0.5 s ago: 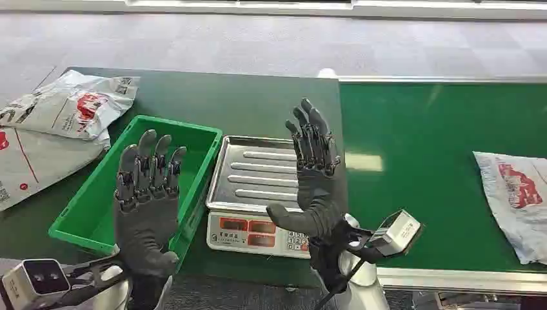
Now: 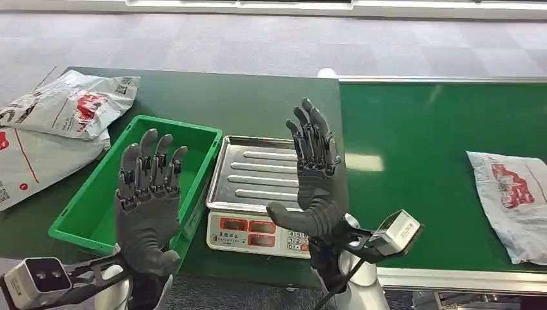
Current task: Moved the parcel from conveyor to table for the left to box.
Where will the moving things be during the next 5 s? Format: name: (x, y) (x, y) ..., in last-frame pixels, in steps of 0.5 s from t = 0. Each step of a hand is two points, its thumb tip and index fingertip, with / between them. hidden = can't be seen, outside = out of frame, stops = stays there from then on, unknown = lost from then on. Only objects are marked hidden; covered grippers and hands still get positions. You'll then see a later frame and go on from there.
white plastic parcel with red print: (522, 207) (517, 208) (511, 209) (504, 208) (497, 208) (489, 207) (483, 207) (474, 207) (470, 202) (405, 180) (326, 155)
left robot hand: (174, 258)/(132, 146) (170, 256)/(123, 145) (165, 255)/(115, 144) (162, 254)/(110, 143) (165, 250)/(113, 141) (166, 249)/(116, 140) (167, 244)/(119, 137) (173, 240)/(128, 136) (170, 240)/(122, 135) (166, 233)/(117, 128) (162, 224)/(113, 119)
right robot hand: (269, 207)/(314, 110) (334, 195)/(373, 118) (399, 182)/(433, 126) (448, 179)/(475, 141) (480, 195)/(509, 176) (497, 214)/(525, 196) (491, 222)/(518, 209) (478, 221)/(502, 212) (472, 215)/(493, 207) (406, 189)/(418, 174) (324, 158)/(325, 134)

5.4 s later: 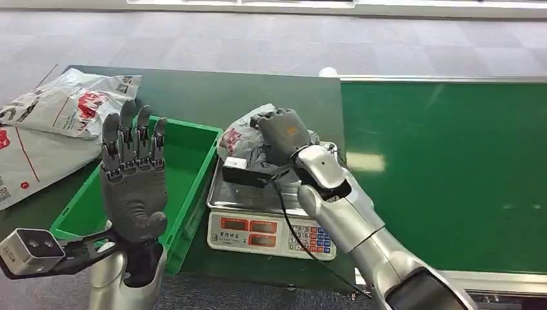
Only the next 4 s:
white plastic parcel with red print: (266, 146) (251, 163) (259, 173) (261, 175) (264, 178) (267, 181) (240, 167) (172, 134) (117, 108)
left robot hand: (161, 219)/(112, 115) (166, 221)/(121, 117) (165, 229)/(121, 129) (221, 201)/(209, 123) (263, 192)/(277, 144) (277, 205)/(297, 184) (249, 184)/(259, 165) (176, 133)/(174, 108) (118, 92)/(107, 63)
right robot hand: (263, 147)/(254, 121) (227, 168)/(201, 142) (286, 139)/(283, 33) (349, 179)/(325, 38) (386, 199)/(349, 32) (385, 191)/(347, 19) (385, 193)/(350, 22) (385, 201)/(356, 32) (385, 207)/(361, 39)

